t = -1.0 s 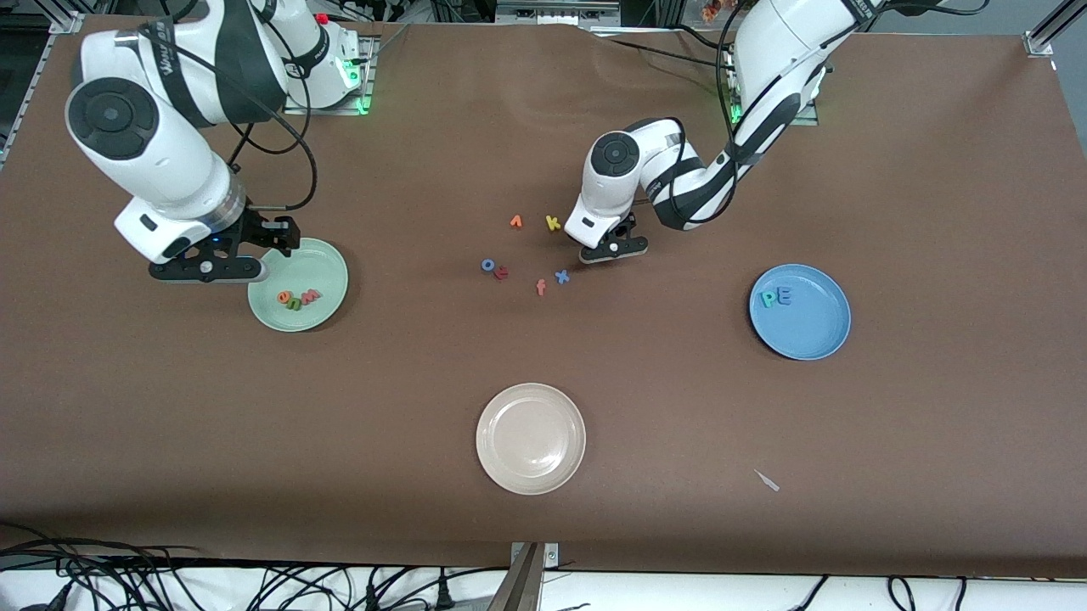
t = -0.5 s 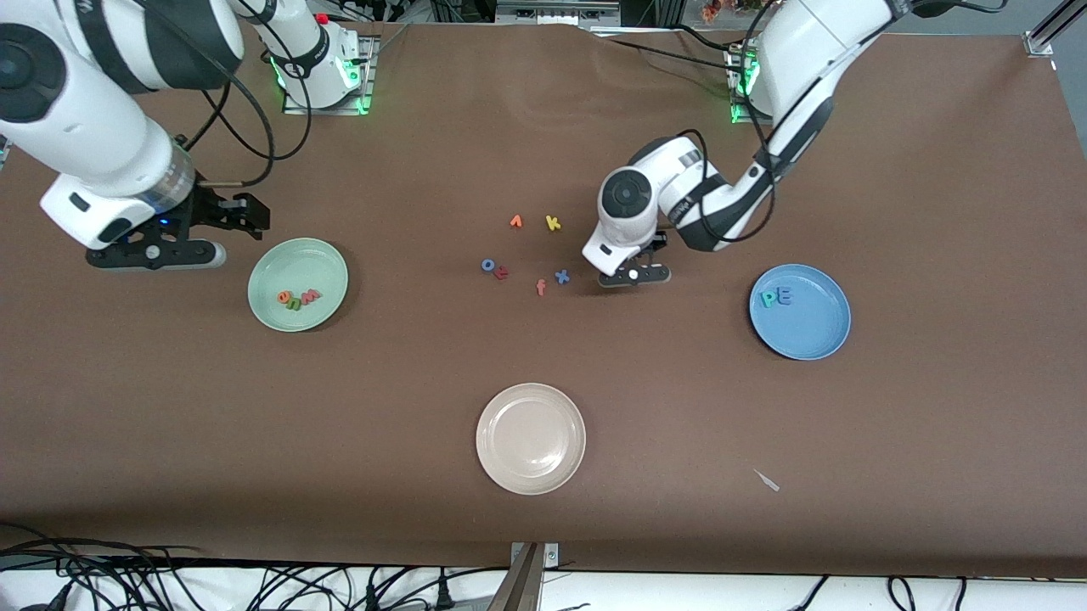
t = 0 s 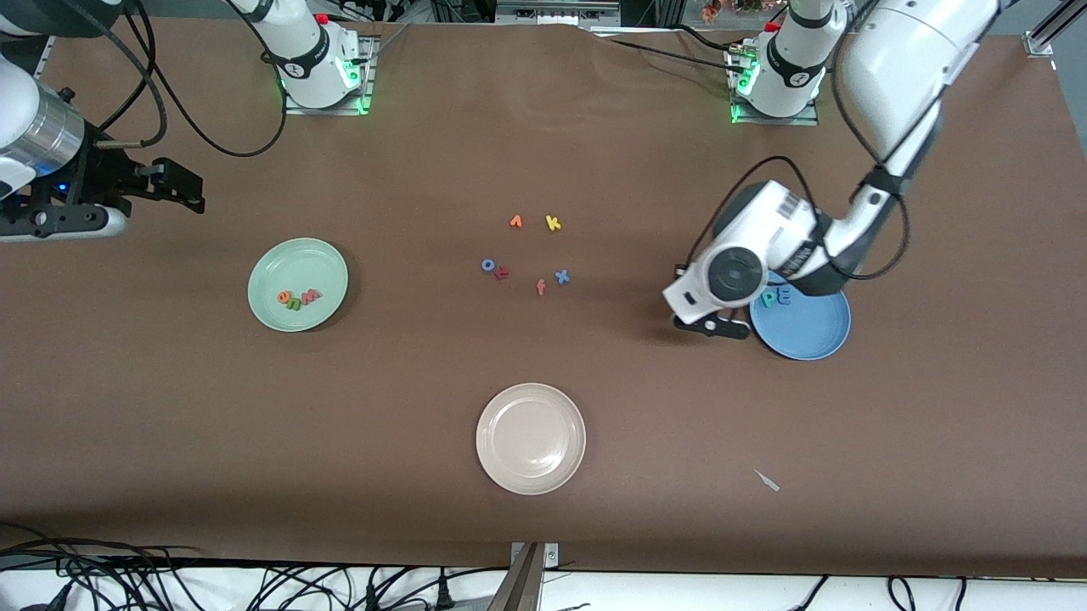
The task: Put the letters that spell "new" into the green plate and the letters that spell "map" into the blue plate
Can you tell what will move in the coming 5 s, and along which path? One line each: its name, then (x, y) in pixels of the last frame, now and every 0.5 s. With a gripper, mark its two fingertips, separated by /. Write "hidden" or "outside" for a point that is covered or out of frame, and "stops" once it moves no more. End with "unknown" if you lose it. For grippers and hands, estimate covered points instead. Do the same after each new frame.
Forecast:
robot's left gripper: (700, 274)/(714, 276) (778, 287)/(790, 292) (785, 294)/(818, 310) (806, 297)/(853, 313) (821, 296)/(872, 308) (893, 274)/(951, 275) (903, 236)/(970, 238) (907, 208)/(972, 209) (908, 200)/(973, 201) stops
robot's right gripper: (133, 210)/(200, 207) (137, 207)/(204, 203) (129, 201)/(195, 198) (114, 189)/(181, 187) (103, 180)/(171, 179) stops

